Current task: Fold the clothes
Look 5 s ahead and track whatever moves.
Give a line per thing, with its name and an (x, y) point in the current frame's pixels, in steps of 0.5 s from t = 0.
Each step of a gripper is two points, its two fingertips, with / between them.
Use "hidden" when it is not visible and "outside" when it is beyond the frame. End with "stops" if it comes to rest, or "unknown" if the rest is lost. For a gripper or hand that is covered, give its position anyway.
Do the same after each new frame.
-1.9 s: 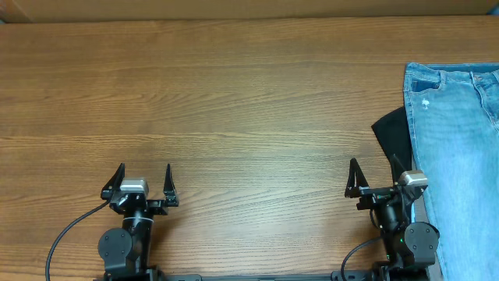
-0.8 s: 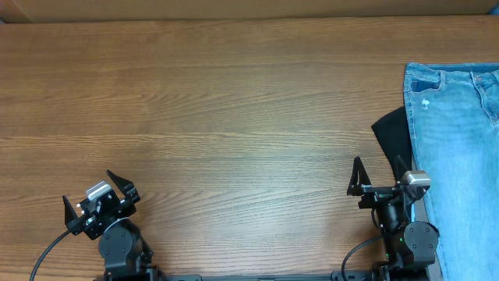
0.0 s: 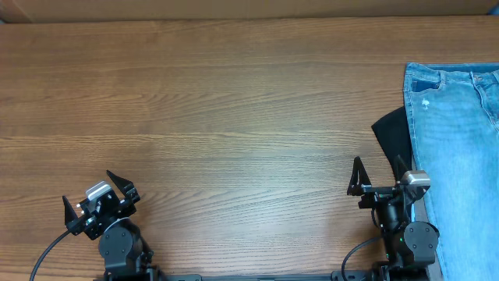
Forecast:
robot's left gripper: (66, 197)/(107, 173) (66, 197)/(107, 173) (66, 197)/(107, 173) (101, 175)/(143, 163) (130, 155)/(175, 164) (124, 124)/(169, 128) (156, 133)/(189, 129) (171, 142)/(198, 127) (186, 128)/(209, 119) (188, 113)/(222, 114) (182, 112)/(218, 114)
robot's right gripper: (356, 160)/(395, 158) (356, 160)/(395, 158) (356, 160)/(395, 158) (356, 160)/(395, 158) (350, 160)/(387, 152) (350, 128)/(388, 134) (348, 110)/(383, 123) (392, 75)/(422, 97) (402, 47)/(433, 70) (396, 72)/(428, 89) (402, 94)/(419, 100)

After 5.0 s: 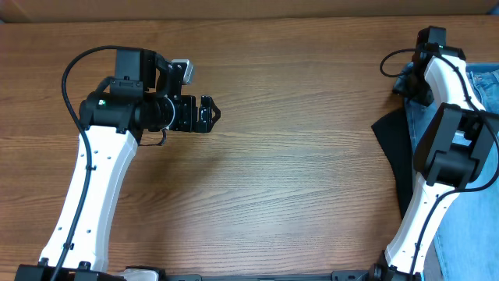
light blue jeans: (460, 167) (461, 167) (447, 163) (385, 144) (304, 143) (278, 153) (261, 160) (261, 160) (261, 160) (209, 154) (161, 148)
robot's left gripper: (182, 112)/(218, 114) (182, 112)/(217, 114) (180, 110)/(216, 112) (150, 79)/(194, 82) outside/(50, 47) (26, 79)/(87, 66) (130, 59)/(168, 58) (154, 70)/(181, 69) (169, 70)/(172, 70) (100, 85)/(100, 85) outside/(4, 84)
robot's right gripper: (402, 94)/(419, 100) (415, 101)/(416, 101) (451, 62)/(451, 62) outside (178, 75)/(215, 46) (260, 9)/outside (303, 9)/(367, 0) (304, 24)/(363, 15) (304, 26)/(363, 17) stops

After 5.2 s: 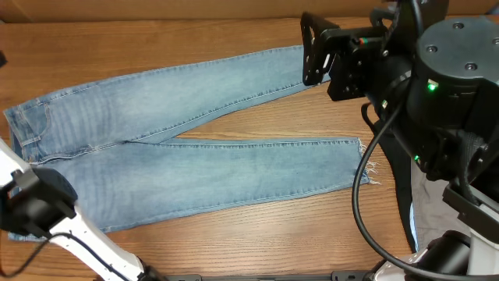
robot's left gripper: outside outside outside (29, 155)/(52, 137) (14, 192)/(56, 156) (43, 239)/(63, 203) (43, 241)/(49, 220) (26, 250)/(33, 229) (26, 249)/(31, 235) (26, 237)/(27, 237) (27, 236)/(27, 236)
robot's right gripper: (308, 27)/(373, 21) (320, 29)/(386, 26) (402, 37)/(462, 57) (361, 86)/(399, 101) (348, 115)/(382, 128) (344, 131)/(377, 146) (347, 142)/(378, 159) (346, 143)/(377, 160) (351, 139)/(381, 158) (354, 140)/(383, 159) (373, 145)/(397, 168)

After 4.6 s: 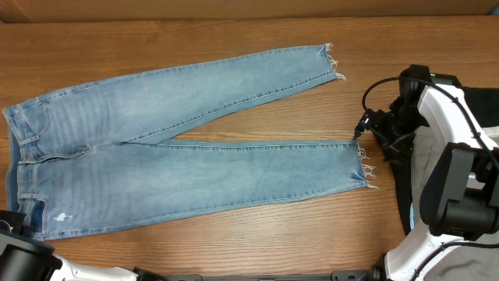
light blue jeans: (157, 148) (157, 148) (157, 148) (157, 148) (157, 148) (157, 148) (160, 148) (170, 145) (184, 144) (200, 148) (226, 137)
robot's left gripper: (26, 237)/(27, 237) (27, 236)/(27, 236) (27, 236)/(27, 236) (27, 236)/(27, 236) (27, 237)/(27, 234) (27, 237)/(27, 234) (27, 236)/(27, 234) (41, 235)/(41, 235) (51, 233)/(51, 232) (23, 230)/(23, 229) (8, 229)/(8, 229)
robot's right gripper: (354, 140)/(384, 160) (377, 147)/(399, 170) (367, 165)/(389, 186) (372, 158)/(400, 182) (360, 171)/(376, 190) (353, 177)/(362, 188) (362, 184)/(362, 184) (387, 166)/(387, 167) (417, 141)/(417, 141) (440, 121)/(440, 121) (470, 93)/(470, 93)

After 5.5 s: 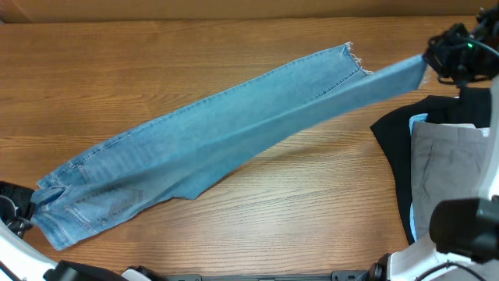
light blue jeans: (213, 141) (206, 139) (204, 140) (203, 140) (201, 141) (199, 142) stops
robot's left gripper: (30, 211)/(30, 211) (34, 197)/(34, 197) (43, 193)/(43, 193) (44, 187)/(44, 187) stops
robot's right gripper: (424, 53)/(424, 53) (396, 34)/(397, 34) (389, 36)/(389, 37) (388, 43)/(388, 43) (370, 44)/(371, 44) (361, 53)/(362, 53) (368, 55)/(368, 55) (373, 50)/(374, 50) (379, 53)/(379, 53) (373, 42)/(379, 48) (363, 59)/(370, 65)

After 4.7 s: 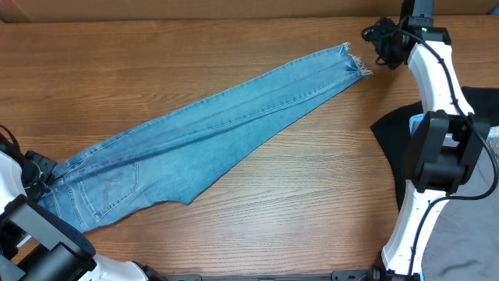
light blue jeans: (197, 143) (197, 143) (196, 144) (196, 144) (196, 143) (196, 142) (196, 141) (196, 141) (194, 143) (181, 150) (179, 151)
robot's left gripper: (45, 185)/(46, 185) (45, 185)/(45, 185) (45, 185)/(45, 185) (45, 185)/(45, 185) (45, 185)/(45, 185) (38, 194)/(49, 177) (24, 174)/(30, 168) (53, 175)/(53, 175) (70, 206)/(71, 206) (46, 228)/(47, 225) (49, 224)/(52, 218)
robot's right gripper: (366, 36)/(383, 53) (354, 70)/(355, 71) (303, 111)/(303, 111) (307, 101)/(307, 101) (296, 68)/(297, 68) (314, 77)/(315, 78) (333, 83)/(335, 84) (337, 88)/(348, 94) (337, 93)/(348, 99) (339, 78)/(358, 87) (331, 74)/(347, 81)

